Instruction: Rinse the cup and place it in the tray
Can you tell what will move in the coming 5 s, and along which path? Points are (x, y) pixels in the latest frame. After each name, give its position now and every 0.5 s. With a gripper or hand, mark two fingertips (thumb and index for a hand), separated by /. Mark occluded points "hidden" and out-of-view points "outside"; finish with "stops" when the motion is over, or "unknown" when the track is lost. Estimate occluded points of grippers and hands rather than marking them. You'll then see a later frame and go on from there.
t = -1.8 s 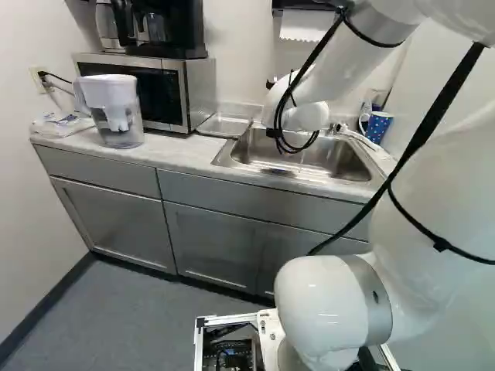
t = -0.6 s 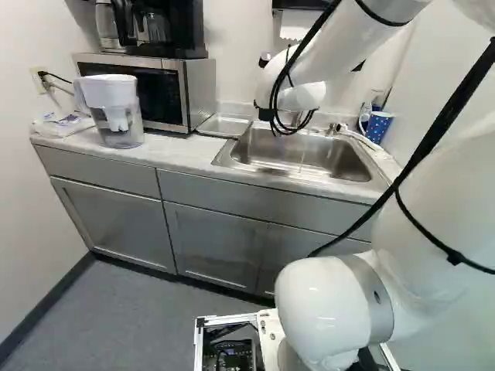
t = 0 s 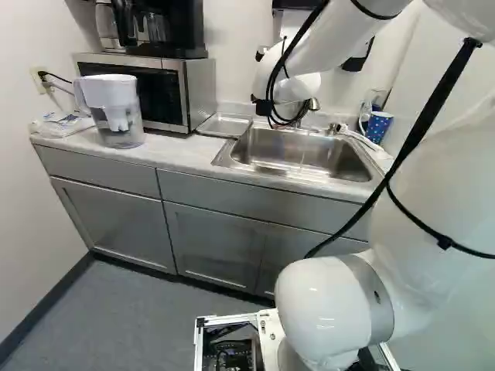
black robot gripper: (257, 90)/(275, 92) (257, 90)/(275, 92) (258, 90)/(276, 94) (259, 89)/(275, 95) (260, 88)/(275, 97) (262, 87)/(273, 99) (265, 87)/(271, 102) (269, 88)/(269, 104) (272, 89)/(267, 106) stops

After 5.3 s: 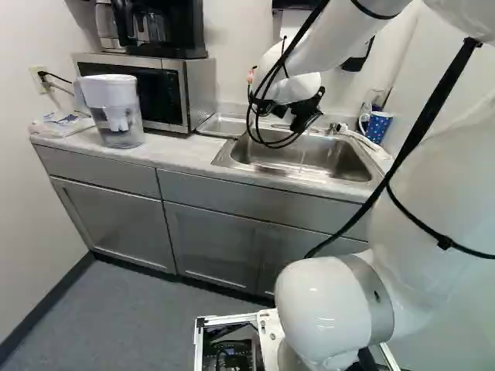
dark plastic cup: (269, 97) (268, 97) (267, 96) (267, 95) (266, 94) (265, 94) (265, 95) (265, 95) (265, 95) (264, 95) (259, 94)
black robot gripper: (274, 90)/(266, 106) (272, 89)/(267, 105) (268, 87)/(269, 104) (265, 87)/(272, 101) (262, 87)/(274, 99) (260, 87)/(275, 97) (258, 89)/(276, 94) (257, 90)/(276, 93) (257, 90)/(275, 92) (256, 90)/(275, 92) (251, 89)/(269, 91)

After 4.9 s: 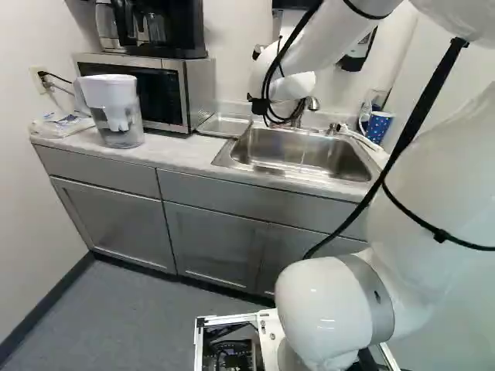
dark plastic cup: (261, 94) (250, 90) (242, 90) (238, 95) (235, 100) (234, 105) (232, 110) stops
black robot gripper: (253, 90)/(271, 91) (241, 87)/(260, 88) (233, 87)/(252, 88) (230, 91)/(248, 93) (227, 96)/(244, 97) (225, 101)/(243, 102) (224, 106)/(241, 107) (224, 110)/(241, 111) (223, 110)/(241, 111) (221, 111)/(245, 112) (218, 112)/(248, 113)

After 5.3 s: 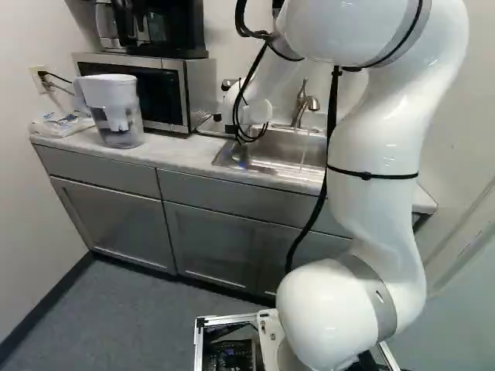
black robot gripper: (217, 112)/(250, 114) (217, 108)/(250, 109) (217, 101)/(251, 102) (217, 93)/(252, 95) (217, 86)/(252, 87) (220, 79)/(255, 80) (224, 72)/(259, 73) (229, 67)/(265, 69) (236, 62)/(271, 64) (243, 55)/(279, 58) (250, 50)/(285, 53)

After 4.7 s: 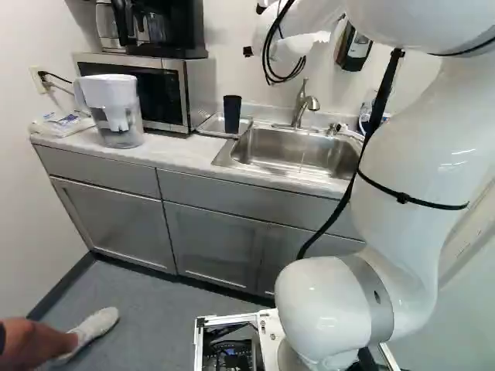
black robot gripper: (246, 53)/(282, 55) (252, 49)/(288, 51) (259, 49)/(295, 52) (267, 51)/(302, 54) (270, 55)/(305, 58) (270, 60)/(304, 64) (271, 64)/(305, 67) (273, 67)/(306, 70) (273, 69)/(306, 72) stops
human hand: outside (4, 155)/(12, 172) (6, 142)/(11, 155) (3, 158)/(6, 170) outside (2, 178)/(3, 192) (3, 170)/(5, 185) (5, 156)/(9, 173) (5, 148)/(13, 166) stops

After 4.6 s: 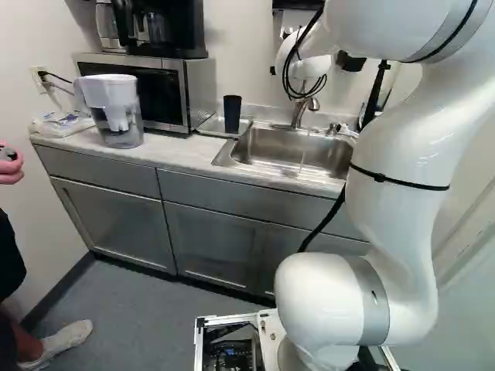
black robot gripper: (273, 70)/(306, 73) (273, 72)/(306, 76) (272, 74)/(306, 79) (272, 75)/(307, 81) (273, 77)/(308, 82) (273, 77)/(308, 83) (277, 74)/(313, 80) (282, 70)/(319, 76) (286, 71)/(325, 77) (289, 81)/(331, 86) (293, 93)/(339, 99)

